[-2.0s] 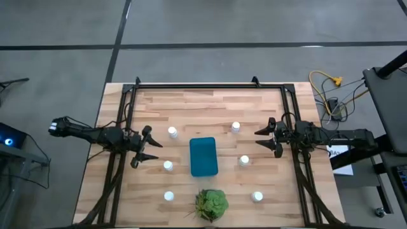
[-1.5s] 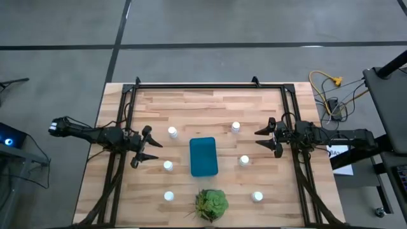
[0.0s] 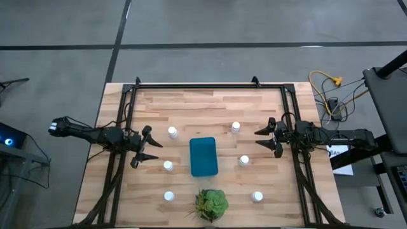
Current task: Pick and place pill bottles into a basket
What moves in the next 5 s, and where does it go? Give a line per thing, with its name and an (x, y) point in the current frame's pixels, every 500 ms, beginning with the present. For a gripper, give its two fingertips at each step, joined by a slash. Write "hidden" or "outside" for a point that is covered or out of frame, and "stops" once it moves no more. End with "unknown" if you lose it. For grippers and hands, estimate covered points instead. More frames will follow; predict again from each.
robot's left gripper: (163, 149)/(159, 159) (163, 149)/(159, 159) (163, 149)/(159, 159) (163, 149)/(159, 159) (163, 148)/(159, 157) (145, 130)/(136, 138) (125, 117)/(115, 126) (127, 108)/(116, 117) (125, 99)/(112, 108) (115, 90)/(99, 102) (129, 92)/(115, 107)
robot's right gripper: (255, 141)/(254, 134) (255, 142)/(254, 133) (255, 141)/(254, 134) (255, 134)/(254, 130) (256, 126)/(255, 126) (256, 123)/(255, 124) (274, 108)/(269, 107) (303, 97)/(294, 93) (327, 81)/(319, 74) (335, 64)/(328, 55) (348, 50)/(339, 39)

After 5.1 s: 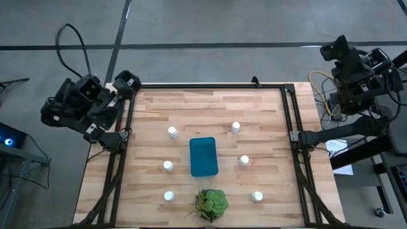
robot's left gripper: (131, 91)/(117, 107) (152, 105)/(141, 121) (166, 106)/(162, 121) (173, 111)/(171, 125) (175, 112)/(174, 126) (175, 113)/(174, 126) (176, 113)/(175, 127) (178, 116)/(177, 129) (178, 117)/(177, 130) (181, 117)/(181, 130) (184, 116)/(184, 129)
robot's right gripper: (348, 47)/(338, 36) (303, 67)/(297, 53) (269, 89)/(267, 77) (252, 106)/(253, 95) (250, 113)/(251, 102) (245, 113)/(247, 103) (239, 120)/(242, 107) (235, 126)/(238, 114) (235, 131)/(237, 120) stops

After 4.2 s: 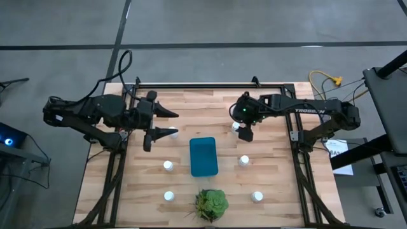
white pill bottle: (235, 127) (235, 127) (235, 127) (235, 127) (235, 127) (235, 127) (231, 118) (226, 109) (220, 114) (215, 127) (210, 138)
robot's left gripper: (179, 116)/(178, 129) (183, 117)/(183, 129) (183, 116)/(183, 129) (182, 115)/(183, 128) (182, 115)/(183, 128) (182, 116)/(183, 128) (182, 115)/(183, 128) (181, 115)/(181, 127) (176, 109)/(176, 122) stops
robot's right gripper: (235, 131)/(237, 119) (236, 130)/(237, 119) (234, 129)/(234, 119) (232, 131)/(233, 121) (233, 131)/(234, 123) (234, 129)/(235, 124) (230, 121)/(231, 116) (226, 108)/(227, 103) (222, 112)/(222, 106) (218, 129)/(218, 122) (211, 139)/(210, 132)

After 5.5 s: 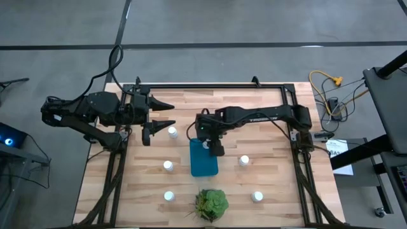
robot's left gripper: (175, 108)/(176, 120) (175, 108)/(176, 120) (175, 108)/(176, 120) (175, 108)/(176, 120) (175, 108)/(176, 120) (175, 108)/(176, 120) (175, 108)/(176, 120) (174, 107)/(175, 120) (165, 106)/(165, 118) (167, 107)/(167, 119) (169, 109)/(170, 120)
robot's right gripper: (207, 145)/(206, 138) (208, 146)/(207, 141) (208, 148)/(207, 142) (209, 148)/(208, 141) (210, 148)/(208, 141) (209, 148)/(207, 140) (207, 144)/(206, 136) (210, 146)/(210, 135) (206, 148)/(206, 135) (221, 150)/(220, 138) (231, 155)/(229, 142)

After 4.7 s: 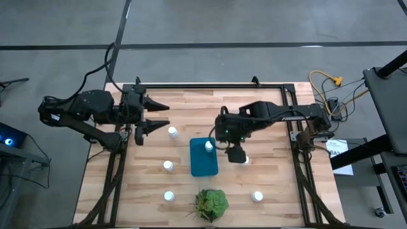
white pill bottle: (244, 161) hidden (244, 161) (244, 161) (244, 161) (244, 161) (243, 161) (240, 160) (235, 156) (227, 149) (219, 146)
robot's right gripper: (226, 152)/(224, 140) (239, 156)/(237, 144) (241, 161)/(240, 149) (242, 164)/(241, 153) (243, 165)/(242, 155) (243, 165)/(243, 155) (242, 165)/(242, 156) (241, 164)/(241, 158) (235, 162)/(235, 156) (227, 154)/(227, 147) (220, 147)/(220, 140)

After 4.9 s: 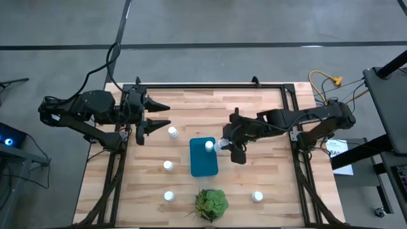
white pill bottle: (221, 145) (214, 148) (211, 153) hidden hidden hidden hidden hidden (211, 157) stops
robot's right gripper: (221, 147)/(221, 140) (214, 149)/(214, 142) (212, 154)/(211, 148) (208, 159)/(207, 152) (208, 159)/(207, 152) (208, 159)/(207, 152) (209, 159)/(208, 152) (209, 159)/(208, 152) (209, 158)/(208, 151) (209, 154)/(209, 146) (214, 155)/(214, 147)

